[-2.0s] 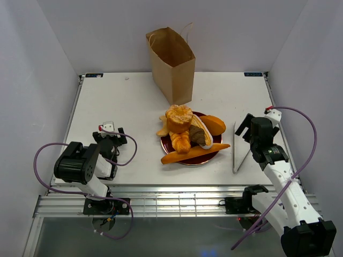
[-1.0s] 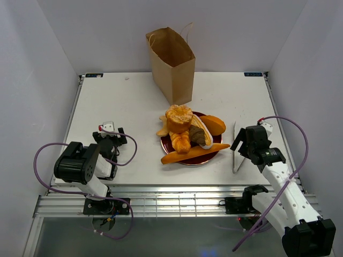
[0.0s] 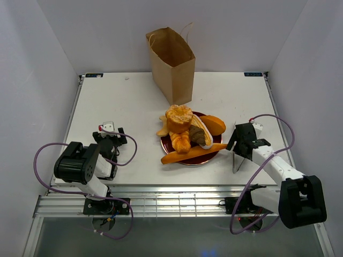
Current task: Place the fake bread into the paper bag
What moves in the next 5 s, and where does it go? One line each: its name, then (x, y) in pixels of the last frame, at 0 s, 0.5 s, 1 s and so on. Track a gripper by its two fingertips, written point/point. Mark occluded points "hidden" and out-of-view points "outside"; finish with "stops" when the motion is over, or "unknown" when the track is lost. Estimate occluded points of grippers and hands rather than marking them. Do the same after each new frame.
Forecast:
metal tongs: (243, 146) (242, 145) (242, 145) (244, 141) (244, 134) (236, 125) (218, 122) (207, 114) (203, 115) (203, 117) (204, 121)
robot's right gripper: (232, 148)/(248, 155) (231, 146)/(248, 153) (233, 146)/(247, 152) (235, 145)/(248, 151) (238, 137)/(252, 141) (234, 122)/(247, 124) (211, 123)/(222, 122) (200, 117)/(211, 116) (196, 118)/(207, 117) (197, 121)/(208, 120) (199, 123)/(205, 122)

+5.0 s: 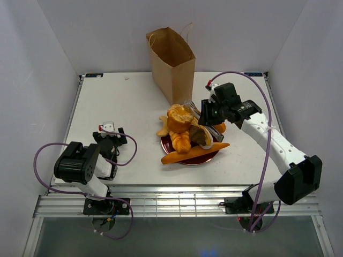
metal tongs: (204, 121) (204, 118) (206, 116) (205, 119) (205, 121) (200, 124) (201, 114) (202, 100) (199, 80) (197, 61) (196, 52)
round sugar-topped bread: (180, 118) (180, 118) (179, 118) (179, 118) (178, 119) (175, 118) (179, 113) (178, 97) (174, 74) (173, 54) (173, 44)
robot's right gripper: (199, 123)/(205, 122) (199, 119)/(203, 118) (200, 116)/(204, 116) (199, 121)/(209, 120) (198, 124)/(207, 123) (194, 126)/(199, 126) (196, 117)/(200, 117) (197, 103)/(200, 102) (194, 82)/(197, 81) (191, 63)/(194, 63) (191, 49)/(193, 50)

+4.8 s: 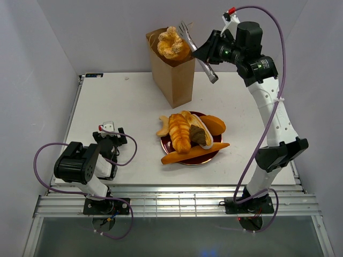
metal tongs: (197, 52) (193, 51) (191, 50) (191, 53) (205, 74) (221, 124) (225, 142) (224, 146) (221, 148) (220, 145) (218, 123)
dark brown croissant: (197, 135) (197, 135) (197, 135) (197, 135) (197, 135) (197, 135) (197, 135) (197, 135) (196, 134) (196, 130) (195, 108)
brown paper bag: (171, 66) (171, 66) (170, 66) (173, 65) (180, 64) stops
robot's right gripper: (192, 53)/(195, 54) (186, 52)/(189, 53) (186, 51)/(190, 52) (186, 52)/(190, 53) (199, 72)/(203, 72) (215, 128)/(223, 127) (220, 146)/(229, 143) (217, 148)/(227, 145) (214, 151)/(224, 148) (215, 149)/(221, 148) (216, 132)/(222, 130)

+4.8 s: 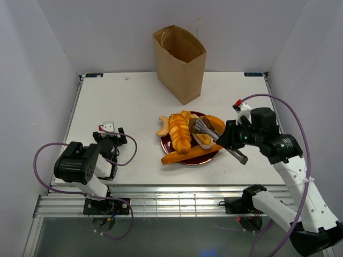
metal tongs: (221, 140) (214, 105) (207, 71) (201, 58) (200, 56) (202, 61) (206, 88) (207, 135) (220, 147) (221, 153) (217, 157)
dark brown croissant: (197, 126) (192, 88) (186, 52) (185, 46) (185, 57) hidden hidden hidden hidden hidden hidden
robot's right gripper: (216, 141)/(222, 140) (212, 114)/(217, 113) (203, 71)/(208, 70) (197, 59)/(202, 59) (195, 57)/(204, 58) (195, 60)/(203, 60) (198, 87)/(205, 84) (202, 137)/(210, 133) (214, 147)/(225, 146) (215, 154)/(226, 155) (210, 156)/(220, 158)

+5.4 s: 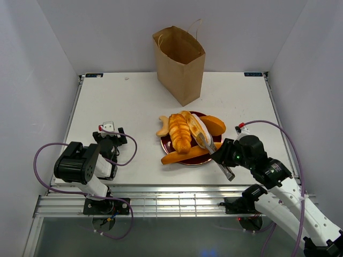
metal tongs: (217, 156) (223, 145) (227, 128) (214, 92) (198, 62) (200, 59) (196, 61) (194, 57) (200, 80) (209, 114) (210, 140)
oval white-edged bread: (199, 131) (206, 115) (208, 90) (193, 50) (179, 23) (183, 30) (180, 50) hidden hidden hidden hidden
robot's right gripper: (210, 156)/(217, 157) (215, 148)/(220, 149) (222, 130)/(228, 130) (209, 92)/(216, 91) (194, 62)/(201, 60) (193, 59)/(200, 58) (189, 63)/(198, 61) (188, 61)/(198, 59) (197, 68)/(206, 65) (206, 112)/(213, 108) (205, 146)/(213, 145)

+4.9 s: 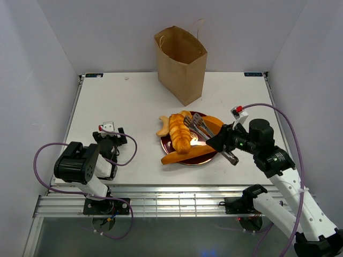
metal tongs: (211, 139) (207, 148) (203, 155) (202, 154) (206, 145) (212, 136) (216, 115) (212, 79) (201, 58) (201, 58) (200, 55)
braided golden loaf: (180, 133) (180, 133) (180, 133) (179, 132) (181, 126) (185, 117) (187, 88) (188, 48) (182, 29) (184, 35) (181, 49)
robot's right gripper: (206, 141)/(213, 138) (202, 155)/(210, 156) (198, 155)/(204, 156) (198, 154)/(201, 156) (202, 143)/(206, 144) (208, 137)/(213, 137) (213, 117)/(218, 115) (209, 77)/(214, 75) (197, 56)/(203, 55) (195, 60)/(202, 59) (194, 56)/(203, 54)

